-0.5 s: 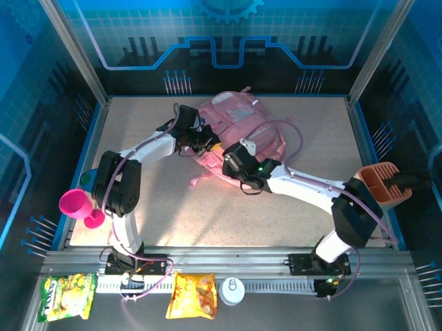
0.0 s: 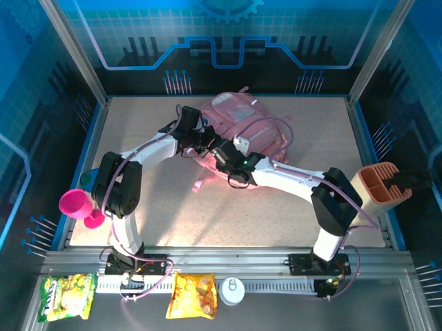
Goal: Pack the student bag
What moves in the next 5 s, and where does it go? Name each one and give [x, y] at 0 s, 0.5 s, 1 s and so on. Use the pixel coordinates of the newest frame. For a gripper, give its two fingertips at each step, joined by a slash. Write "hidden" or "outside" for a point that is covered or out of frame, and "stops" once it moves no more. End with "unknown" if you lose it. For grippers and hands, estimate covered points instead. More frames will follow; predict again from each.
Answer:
pink backpack: [238, 139] [238, 139] [238, 138] [232, 140] [227, 143] [227, 143] [225, 143] [216, 141] [211, 140] stops
robot's left gripper: [223, 145]/[224, 145] [223, 145]/[223, 145] [223, 145]/[223, 145] [220, 147]/[222, 145] [199, 151]/[204, 143] [207, 151]/[208, 149] [205, 150]/[206, 149] [180, 151]/[186, 143] [181, 153]/[187, 143] [191, 150]/[192, 150] [193, 151]/[193, 151]
robot's right gripper: [224, 160]/[232, 163] [229, 160]/[234, 162] [240, 165]/[241, 165] [249, 165]/[250, 165] [218, 162]/[218, 161] [214, 163]/[214, 163] [238, 158]/[238, 157] [221, 156]/[222, 156] [201, 159]/[201, 159] [205, 164]/[205, 163] [230, 159]/[230, 159]

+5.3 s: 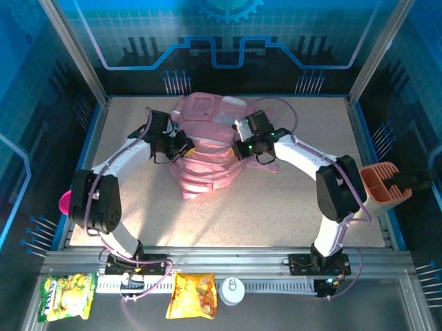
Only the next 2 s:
robot's left gripper: [194, 149]/[194, 149] [188, 149]/[201, 140] [136, 152]/[160, 143] [130, 156]/[154, 151] [141, 156]/[164, 154]
robot's right gripper: [235, 150]/[236, 150] [254, 139]/[272, 137] [298, 151]/[324, 154] [299, 160]/[325, 162] [290, 157]/[314, 156]

